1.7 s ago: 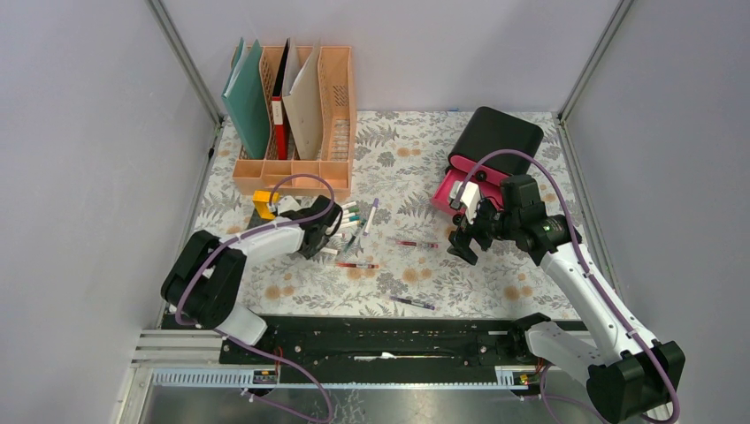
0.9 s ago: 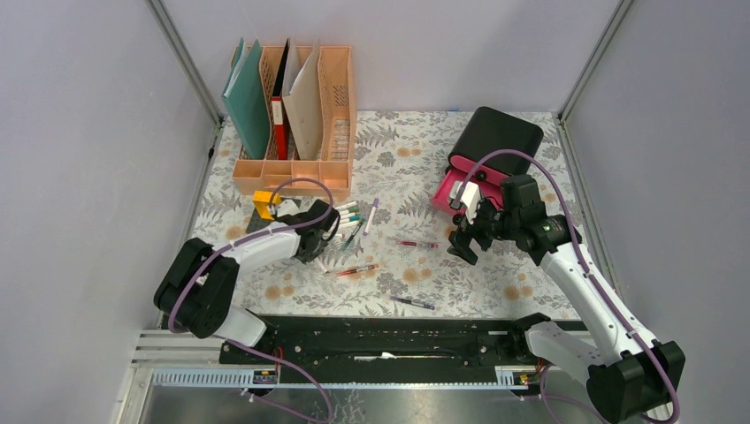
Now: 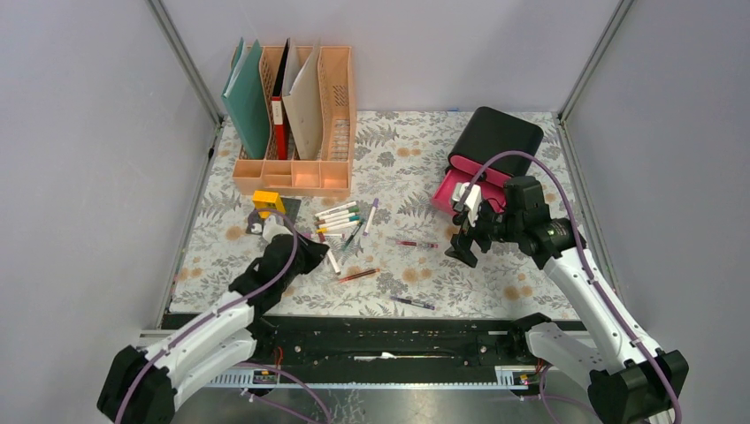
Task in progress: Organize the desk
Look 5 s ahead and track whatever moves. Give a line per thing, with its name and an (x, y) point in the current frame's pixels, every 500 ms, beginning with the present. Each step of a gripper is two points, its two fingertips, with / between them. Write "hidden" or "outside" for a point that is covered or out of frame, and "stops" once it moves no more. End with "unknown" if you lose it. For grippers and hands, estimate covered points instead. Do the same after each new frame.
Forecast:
white marker with brown cap: (330, 257) (367, 252) (403, 247) (420, 241) (425, 235) hidden hidden hidden hidden hidden hidden
robot's left gripper: (326, 246)/(326, 246) (370, 244)/(370, 244) (406, 239)/(407, 239) (420, 232)/(420, 232) (424, 228)/(425, 228) (399, 227)/(419, 242) (369, 239)/(393, 252) (364, 246)/(389, 257) (362, 244)/(389, 252) (363, 229)/(392, 230) (371, 226)/(389, 227)
robot's right gripper: (445, 252)/(457, 220) (434, 261)/(440, 230) (427, 258)/(433, 232) (421, 246)/(429, 227) (423, 240)/(423, 240) (437, 227)/(437, 227) (485, 196)/(485, 196) (475, 201)/(496, 187) (460, 217)/(487, 194) (454, 233)/(476, 206) (455, 234)/(476, 206)

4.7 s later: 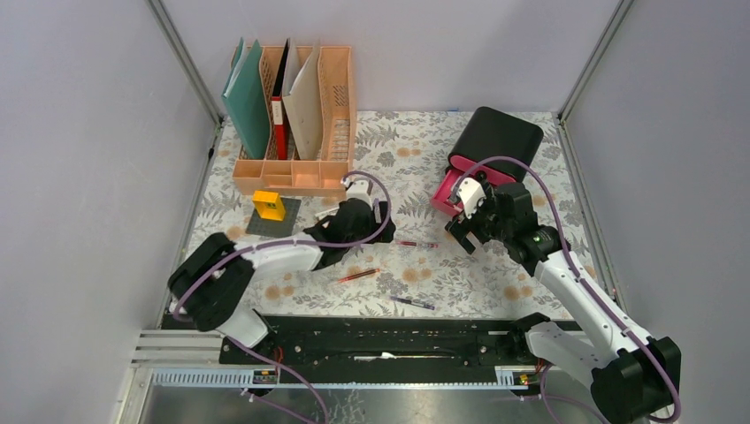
white marker with purple cap: (375, 216) hidden hidden hidden hidden hidden hidden hidden (390, 234) (410, 231) (422, 226)
robot's left gripper: (369, 226)/(394, 226) (370, 226)/(387, 227) (368, 224)/(382, 225) (369, 218)/(381, 219) (366, 218)/(383, 220) (369, 211)/(381, 213) (371, 214)/(375, 215) (375, 229)/(377, 229) (391, 239)/(393, 239) (411, 231)/(412, 231) (424, 228)/(425, 229)
robot's right gripper: (455, 234)/(476, 206) (454, 234)/(476, 206) (454, 234)/(475, 207) (454, 235)/(475, 207) (454, 236)/(475, 208) (454, 236)/(475, 208) (454, 236)/(474, 209) (443, 245)/(459, 214) (428, 263)/(435, 233) (417, 254)/(426, 234) (415, 249)/(421, 236)

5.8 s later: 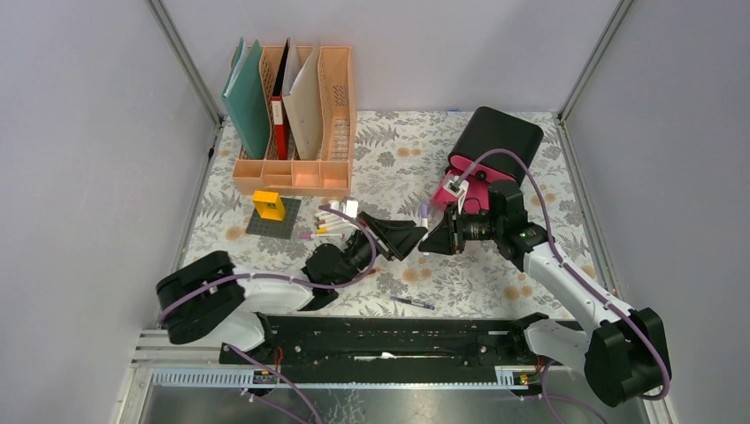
white marker with purple cap: (424, 230) (449, 224) (469, 218) (464, 212) (458, 210) stops
robot's left gripper: (415, 222)/(427, 227) (366, 219)/(390, 228) (352, 237)/(380, 243) (350, 238)/(378, 244) (345, 238)/(373, 242) (336, 239)/(364, 238) (321, 242)/(346, 229) (317, 241)/(336, 226) (320, 239)/(337, 223) (322, 237)/(333, 227) (325, 233)/(331, 227)
robot's right gripper: (418, 246)/(419, 244) (443, 230)/(445, 226) (478, 209)/(482, 207) (473, 212)/(501, 192) (470, 212)/(499, 192) (461, 228)/(485, 202) stops

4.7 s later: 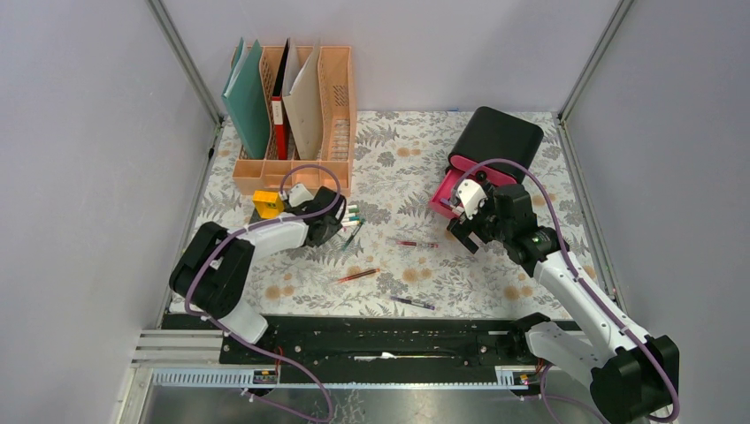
white marker with pink cap: hidden (320, 237) (317, 243) (318, 251) (320, 258) (335, 251) (371, 237) (403, 231) (412, 228) (420, 226) (425, 225)
robot's left gripper: (324, 234)/(333, 227) (322, 236)/(328, 231) (310, 247)/(319, 240) (313, 238)/(313, 238) (313, 253)/(314, 253) (332, 248)/(333, 248) (372, 236)/(372, 236) (404, 227)/(404, 227) (421, 222)/(421, 221) (423, 224)/(425, 224) (387, 221)/(409, 225)
robot's right gripper: (459, 233)/(481, 206) (459, 233)/(481, 206) (459, 233)/(481, 206) (459, 233)/(481, 206) (451, 240)/(470, 211) (434, 259)/(444, 228) (424, 260)/(430, 232) (417, 253)/(424, 232) (414, 249)/(421, 232) (418, 240)/(420, 238) (432, 232)/(434, 229)

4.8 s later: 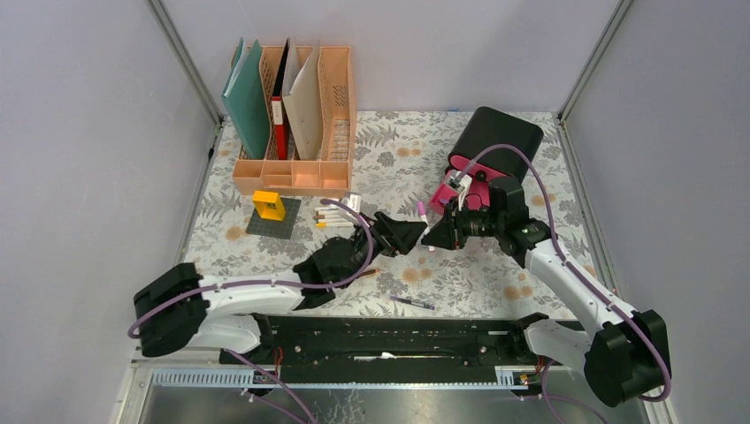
white marker with pink cap: (425, 225) hidden hidden hidden hidden hidden (466, 201) stops
white marker with yellow cap: (337, 225) (337, 225) (337, 225) (337, 225) (337, 225) (337, 225) (337, 225) (337, 225) (337, 225) (336, 229) (325, 241)
robot's left gripper: (409, 221)/(425, 222) (363, 232)/(387, 236) (346, 238)/(372, 241) (337, 238)/(364, 239) (326, 241)/(354, 238) (323, 238)/(350, 229) (324, 233)/(347, 214) (326, 232)/(343, 218) (325, 231)/(342, 218) (326, 230)/(336, 222) (320, 237)/(323, 235)
robot's right gripper: (422, 240)/(423, 237) (453, 221)/(456, 218) (473, 211)/(476, 208) (476, 210)/(487, 196) (451, 210)/(472, 182) (443, 244)/(459, 214) (445, 241)/(462, 210) stops

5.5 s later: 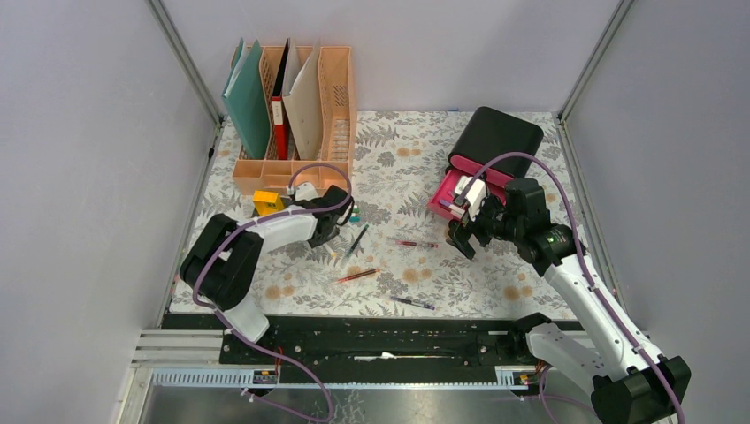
white marker with yellow cap: (325, 244) (327, 248) (343, 248) (380, 244) (408, 241) (418, 238) (423, 236) (431, 230) (448, 219) (459, 215) (465, 214)
robot's left gripper: (315, 239)/(325, 234) (317, 242)/(319, 241) (338, 243)/(339, 242) (383, 242)/(384, 242) (411, 235)/(411, 236) (420, 231)/(421, 231) (425, 227)/(426, 227) (410, 225)/(430, 231) (379, 238)/(403, 246) (365, 244)/(391, 251) (360, 245)/(385, 250)
robot's right gripper: (447, 239)/(464, 209) (446, 240)/(463, 209) (437, 254)/(447, 220) (431, 265)/(436, 233) (424, 260)/(430, 235) (419, 254)/(425, 233) (419, 248)/(420, 243) (422, 247)/(423, 244) (446, 230)/(448, 227) (474, 207)/(476, 204) (486, 201)/(489, 198)

